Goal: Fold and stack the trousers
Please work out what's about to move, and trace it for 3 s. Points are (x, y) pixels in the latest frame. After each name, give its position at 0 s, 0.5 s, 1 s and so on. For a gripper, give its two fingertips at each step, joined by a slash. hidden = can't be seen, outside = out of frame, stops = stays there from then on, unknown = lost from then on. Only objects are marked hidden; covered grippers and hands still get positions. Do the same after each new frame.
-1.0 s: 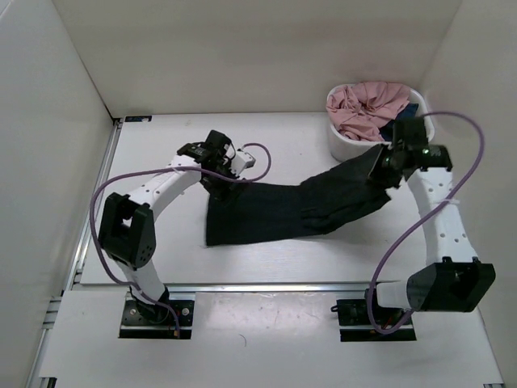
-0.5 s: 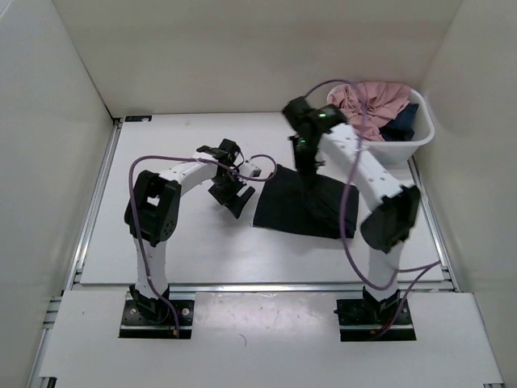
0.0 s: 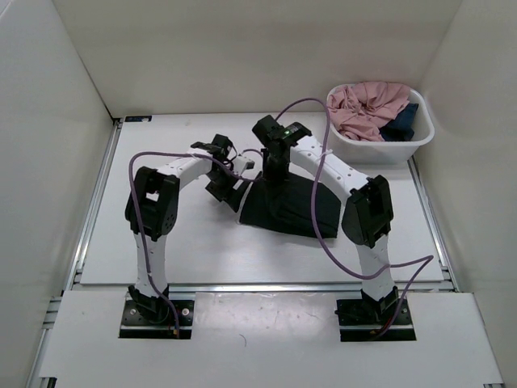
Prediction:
black trousers: (291, 205) (283, 205) (283, 205) (275, 200) (265, 195) stops
robot's left gripper: (222, 201)/(237, 210) (185, 189)/(203, 194) (239, 188)/(252, 199) (220, 203)/(235, 213) (205, 189)/(223, 198) (104, 194)/(132, 189) (82, 221)/(114, 213)
robot's right gripper: (267, 187)/(271, 188) (240, 186)/(258, 187) (319, 217)/(320, 217) (307, 199)/(308, 199) (312, 176)/(335, 183) (367, 178)/(397, 190) (366, 187)/(398, 198)

